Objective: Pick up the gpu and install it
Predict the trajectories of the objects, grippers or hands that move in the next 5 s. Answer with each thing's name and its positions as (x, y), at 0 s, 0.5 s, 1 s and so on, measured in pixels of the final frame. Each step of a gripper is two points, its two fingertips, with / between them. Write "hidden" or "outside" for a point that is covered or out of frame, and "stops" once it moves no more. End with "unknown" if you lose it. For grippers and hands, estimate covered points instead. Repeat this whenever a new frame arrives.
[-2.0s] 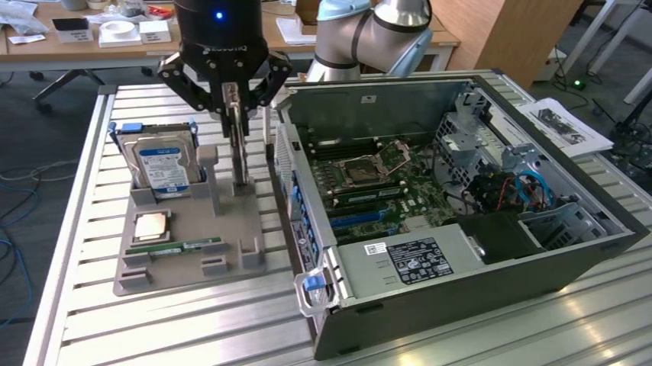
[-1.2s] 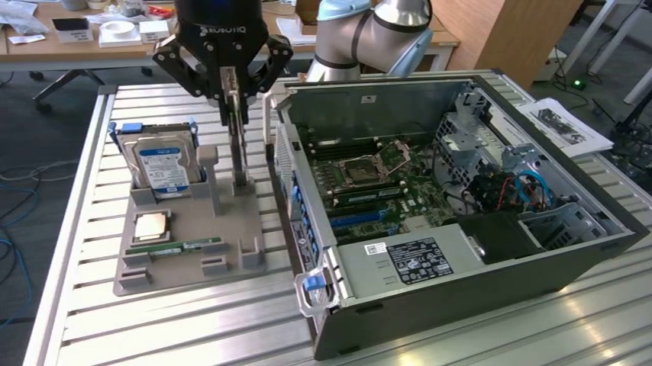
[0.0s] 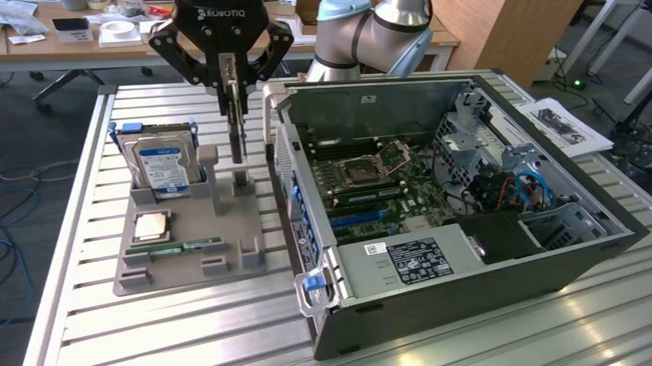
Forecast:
graphics card: (234, 115) (239, 114) (245, 113) (254, 112) (262, 112) (271, 111) (281, 110) (290, 110) (299, 109) (309, 108) (318, 108)
black Robotiq gripper: (223, 115)/(244, 113) (228, 114)/(249, 112) (234, 114)/(254, 112) (242, 113)/(262, 111) (251, 113)/(271, 111) (260, 112)/(279, 110) (269, 111)/(288, 109) (279, 110)/(297, 108) (288, 109)/(306, 107) (298, 108)/(315, 106) (307, 107)/(324, 105)

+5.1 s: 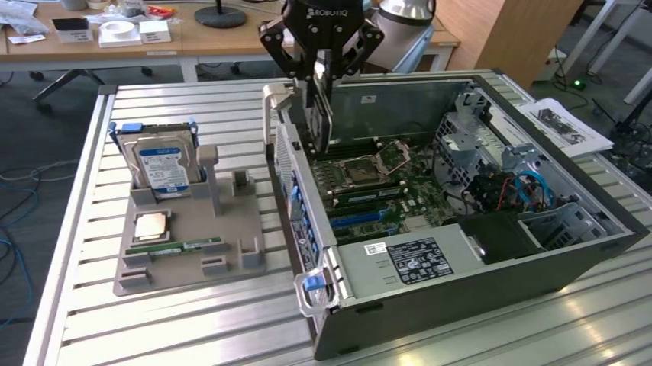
graphics card: (320, 108) (329, 107) (337, 106) (345, 106) (354, 105) (362, 105) (369, 104) (376, 103) (383, 103) (388, 102) (388, 102)
black Robotiq gripper: (309, 107)/(326, 105) (318, 106)/(335, 104) (327, 105)/(343, 103) (335, 105)/(351, 103) (344, 104)/(360, 102) (352, 103)/(368, 102) (360, 102)/(375, 101) (367, 101)/(382, 100) (374, 101)/(389, 100) (380, 101)/(394, 100) (380, 101)/(394, 100)

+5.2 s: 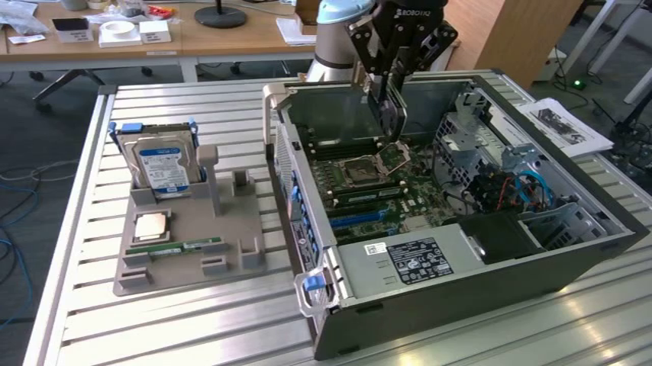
graphics card: (388, 102) (389, 102) (392, 101) (397, 101) (402, 101) (409, 100) (416, 99) (424, 99) (431, 98) (438, 97) (444, 97)
black Robotiq gripper: (380, 101)/(394, 100) (381, 101)/(396, 100) (384, 100)/(398, 99) (389, 100)/(403, 99) (395, 99)/(409, 98) (402, 99)/(416, 98) (409, 98)/(423, 97) (418, 98)/(431, 97) (426, 97)/(439, 96) (433, 96)/(447, 95) (440, 96)/(453, 95)

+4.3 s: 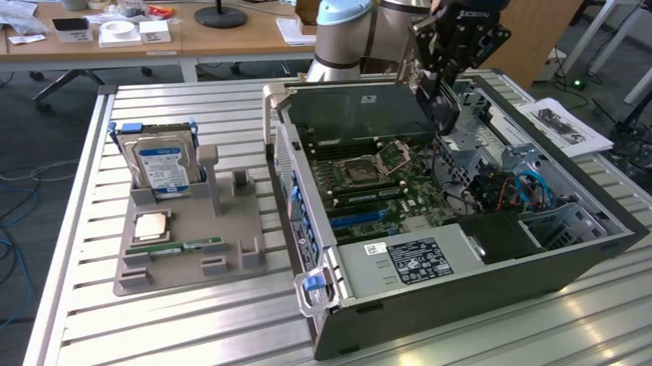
graphics card: (435, 98) (441, 97) (446, 97) (446, 97) (448, 96) (451, 96) stops
black Robotiq gripper: (431, 97)/(444, 96) (437, 96)/(451, 95) (442, 96)/(455, 95) (442, 96)/(455, 95) (444, 96)/(457, 95) (447, 96)/(461, 95) stops

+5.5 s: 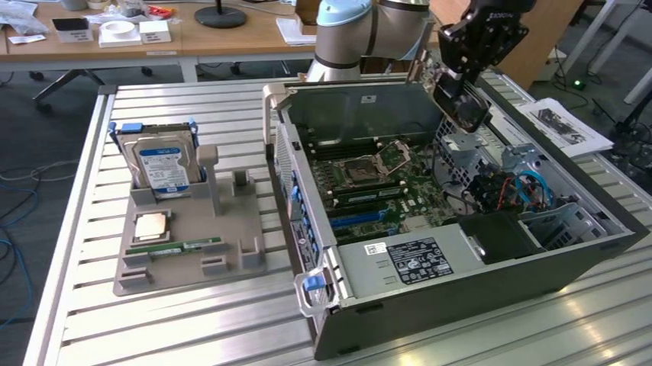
graphics card: (452, 94) (450, 93) (448, 93) (446, 93) (444, 93) (442, 93) (441, 93) (439, 94) stops

